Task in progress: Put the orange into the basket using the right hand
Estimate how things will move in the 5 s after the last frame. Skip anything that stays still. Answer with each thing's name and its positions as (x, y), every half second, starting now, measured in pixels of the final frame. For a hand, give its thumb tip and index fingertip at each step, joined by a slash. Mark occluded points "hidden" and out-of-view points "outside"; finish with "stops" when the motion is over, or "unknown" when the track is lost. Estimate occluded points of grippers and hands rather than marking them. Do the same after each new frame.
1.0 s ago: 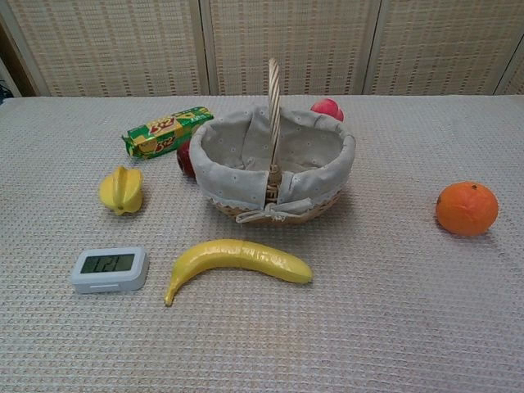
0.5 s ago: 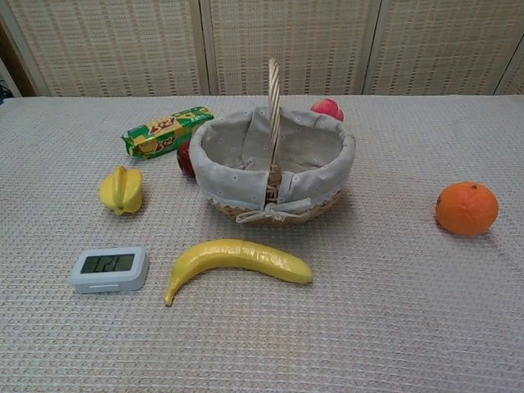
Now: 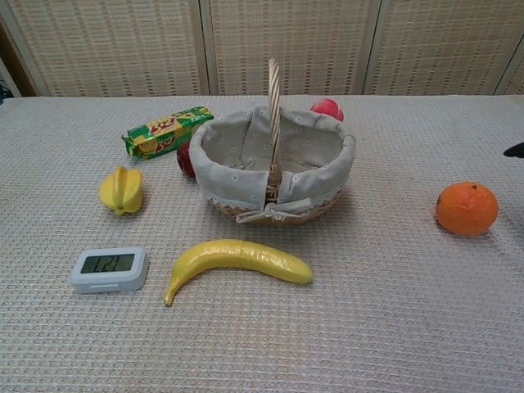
orange: (467, 208) (467, 208) (467, 199) (441, 136) (360, 106) (312, 114) (317, 123) (316, 122) (303, 164) (306, 173) (300, 166)
right robot hand: (522, 225)/(504, 153) (455, 239)/(435, 170) (459, 209)/(444, 175) (434, 146)/(423, 110) (351, 117)/(343, 79) (302, 126)/(295, 87) (310, 136)/(303, 95) (311, 134)/(306, 93) (297, 129)/(301, 42) (327, 135)/(321, 43) (522, 156)/(502, 66)

